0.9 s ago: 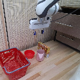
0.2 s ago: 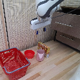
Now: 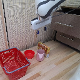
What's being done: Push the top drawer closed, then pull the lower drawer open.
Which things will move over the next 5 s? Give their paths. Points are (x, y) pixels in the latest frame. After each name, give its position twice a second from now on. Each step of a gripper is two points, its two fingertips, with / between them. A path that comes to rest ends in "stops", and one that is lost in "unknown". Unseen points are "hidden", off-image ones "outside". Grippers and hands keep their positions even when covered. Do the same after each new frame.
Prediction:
brown fabric drawer with silver handle: (67, 23) (67, 23) (67, 23) (67, 23) (67, 23) (67, 23) (67, 23) (67, 23) (67, 23) (68, 23) (70, 22)
gripper: (45, 30)/(39, 33) (47, 28)/(41, 32) (49, 26)/(44, 32) (52, 25)/(47, 31) (54, 23)/(50, 30) (56, 23)/(52, 30) (59, 22)/(56, 29) (62, 21)/(61, 28) (63, 23)/(62, 28) (64, 22)/(64, 23) (68, 20)/(68, 21)

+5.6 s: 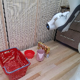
brown fabric drawer with silver handle: (68, 38) (68, 38) (68, 38) (68, 38) (68, 38) (68, 38) (68, 38) (68, 38) (68, 38) (68, 38) (66, 39)
gripper: (72, 20)/(72, 21) (73, 19)/(73, 21) (71, 17)/(71, 23) (67, 20)/(66, 27) (66, 25)/(64, 32) (65, 29)/(64, 35) (66, 32)/(65, 38) (68, 34)/(67, 39) (69, 35)/(68, 41) (68, 37)/(68, 39) (65, 38)/(65, 39)

